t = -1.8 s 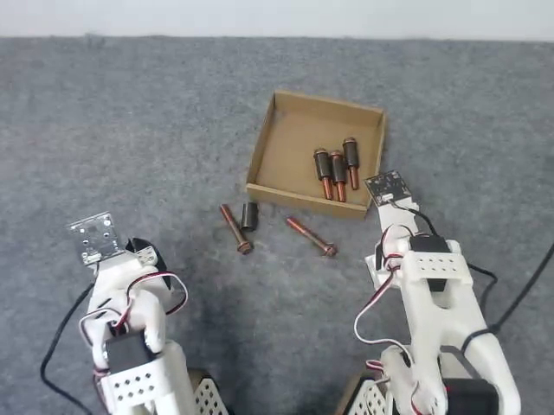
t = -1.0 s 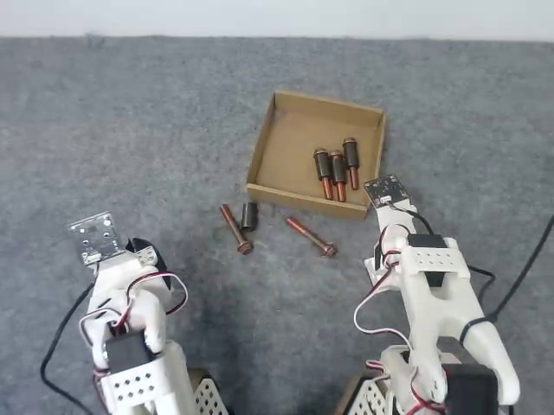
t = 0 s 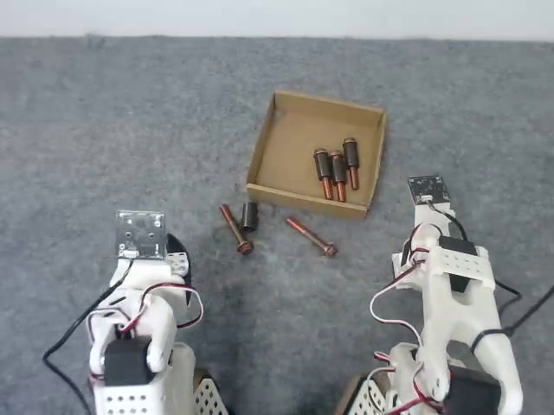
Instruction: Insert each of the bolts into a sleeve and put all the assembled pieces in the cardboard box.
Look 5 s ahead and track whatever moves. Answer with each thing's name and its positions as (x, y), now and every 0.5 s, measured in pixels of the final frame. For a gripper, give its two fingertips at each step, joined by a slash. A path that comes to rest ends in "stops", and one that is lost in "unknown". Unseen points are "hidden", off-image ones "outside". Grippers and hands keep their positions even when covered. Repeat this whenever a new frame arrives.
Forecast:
left gripper: (161, 233)/(168, 233) (177, 227)/(184, 227) (202, 232)/(208, 236) (232, 253)/(237, 264) (254, 257)/(256, 271) (272, 246)/(275, 263) (286, 232)/(291, 250) (298, 230)/(298, 249) (308, 231)/(307, 248) (311, 234)/(310, 248) (312, 238)/(312, 247)
right gripper: (414, 248)/(430, 246) (415, 246)/(431, 245) (415, 246)/(431, 245) (419, 246)/(435, 245) (430, 245)/(446, 246) (435, 245)/(451, 246) stops

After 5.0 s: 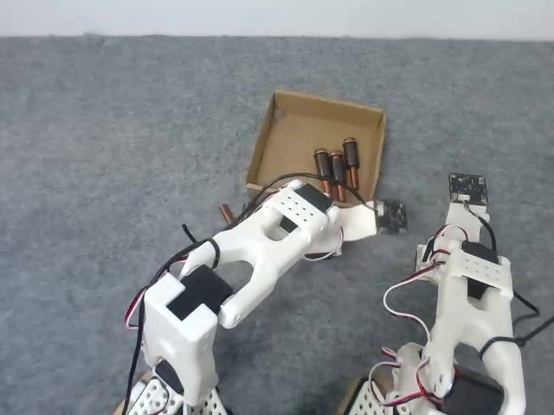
copper bolt: hidden (301, 253) (293, 253) (289, 252) (287, 252) (287, 249) (286, 248) (277, 241) (247, 234) (161, 238) (142, 245)
black sleeve: hidden hidden hidden hidden hidden hidden hidden hidden hidden (429, 209) (410, 138)
left gripper: (312, 238)/(312, 247) (303, 241)/(310, 247) (292, 241)/(301, 246) (288, 239)/(299, 243) (285, 236)/(299, 240) (284, 235)/(298, 239) (284, 234)/(294, 237) (276, 228)/(286, 230) (244, 220)/(253, 222) (151, 228)/(161, 224) (131, 235)/(140, 230)
right gripper: (435, 242)/(452, 244) (435, 242)/(452, 244) (435, 242)/(452, 244) (435, 242)/(452, 244) (435, 242)/(452, 244) (435, 242)/(452, 244) (435, 242)/(452, 244) (435, 242)/(452, 244) (433, 239)/(450, 240) (421, 211)/(438, 211) (401, 143)/(418, 141)

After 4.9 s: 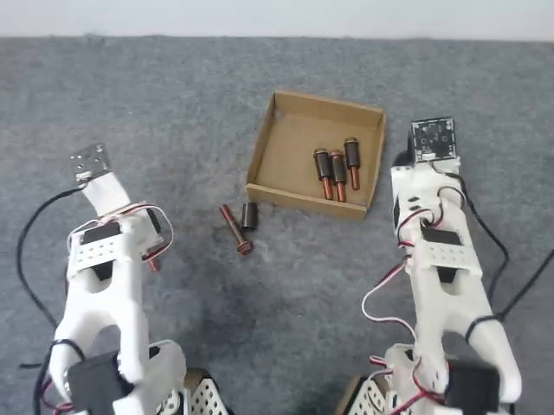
copper bolt: (142, 245) (142, 245) (141, 243) (141, 243) (155, 228) (190, 192) (225, 156) (248, 160) (268, 175) (277, 180) (279, 179)
black sleeve: (415, 149) (390, 98) (334, 95) (311, 151) (309, 186) (308, 196) (307, 206) (300, 212) (292, 218) stops
left gripper: (131, 235)/(140, 230) (131, 235)/(140, 230) (130, 234)/(139, 229) (130, 234)/(139, 229) (144, 220)/(155, 216) (181, 185)/(193, 182) (218, 149)/(230, 149) (241, 154)/(254, 155) (260, 169)/(275, 172) (270, 174)/(284, 177) (271, 172)/(286, 176)
right gripper: (406, 153)/(423, 151) (381, 102)/(398, 99) (325, 99)/(343, 97) (302, 157)/(320, 154) (299, 193)/(318, 188) (298, 203)/(317, 198) (297, 213)/(316, 208) (290, 219)/(309, 213) (282, 223)/(300, 216) stops

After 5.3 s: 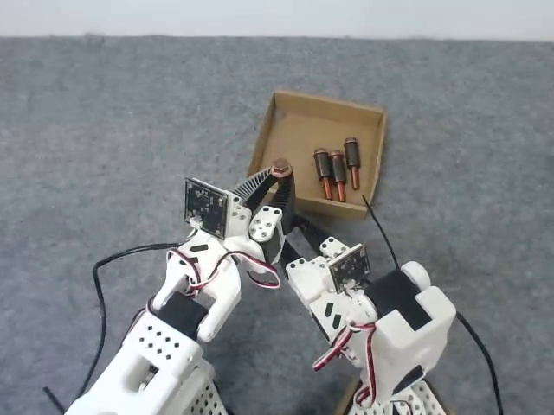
copper bolt: (280, 178) (278, 177) (275, 176) (278, 179) (281, 183) (282, 192) (282, 197) (283, 197) (287, 199) (292, 202) (300, 198)
black sleeve: (287, 219) (287, 219) (287, 220) (286, 218) (286, 217) (285, 215) (285, 214) (286, 213) (289, 210) (293, 208) (300, 201)
left gripper: (273, 171)/(287, 175) (270, 170)/(285, 173) (267, 169)/(282, 172) (270, 173)/(285, 176) (273, 177)/(288, 180) (274, 186)/(289, 189) (274, 192)/(289, 195) (273, 190)/(290, 195) (271, 189)/(295, 196) (269, 189)/(299, 198) (253, 194)/(284, 202)
right gripper: (278, 223)/(296, 216) (278, 223)/(296, 216) (278, 223)/(296, 216) (278, 222)/(296, 215) (278, 221)/(296, 214) (278, 219)/(296, 213) (278, 219)/(296, 212) (278, 218)/(297, 211) (281, 216)/(299, 209) (285, 214)/(303, 208) (292, 206)/(311, 201)

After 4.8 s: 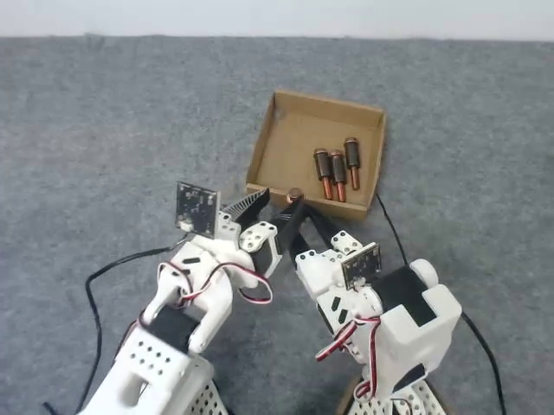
copper bolt: (295, 203) (308, 189) (321, 176) (334, 162) (318, 136) (312, 135) (310, 154) (312, 171) hidden hidden (313, 174)
black sleeve: (295, 207) (308, 192) (321, 178) (334, 163) (318, 135) (310, 132) (308, 149) (310, 165) hidden hidden (311, 169)
left gripper: (267, 189)/(302, 199) (231, 201)/(257, 207) (195, 212)/(211, 215) (158, 223)/(165, 223) stops
right gripper: (287, 213)/(306, 207) (300, 197)/(319, 192) (312, 180)/(332, 177) (324, 164)/(345, 162) (309, 135)/(328, 131) (302, 136)/(319, 131) (301, 153)/(317, 148) (301, 169)/(319, 163) (312, 165)/(332, 160) (284, 193)/(305, 190) (253, 212)/(274, 207)

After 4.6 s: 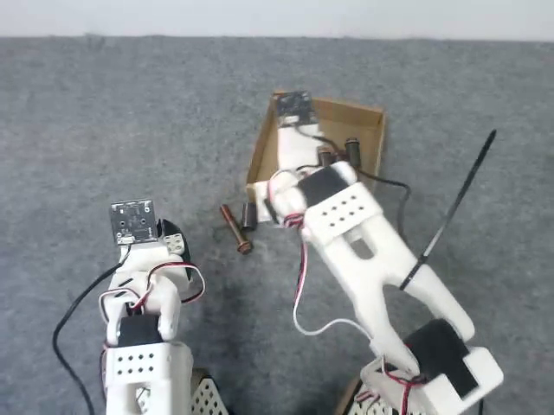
left gripper: (158, 220)/(164, 220) (158, 220)/(164, 220) (158, 220)/(164, 220) (158, 220)/(164, 220) (158, 220)/(164, 220) (158, 220)/(164, 220) (158, 220)/(164, 220) (157, 220)/(164, 220) (156, 213)/(163, 214) (160, 207)/(168, 208) (189, 213)/(198, 219)
right gripper: (276, 201)/(298, 198) (248, 215)/(268, 209) (241, 217)/(262, 212) (243, 216)/(261, 212) (281, 222)/(297, 219) (340, 234)/(356, 233) (399, 245)/(415, 247) (412, 245)/(428, 248) stops

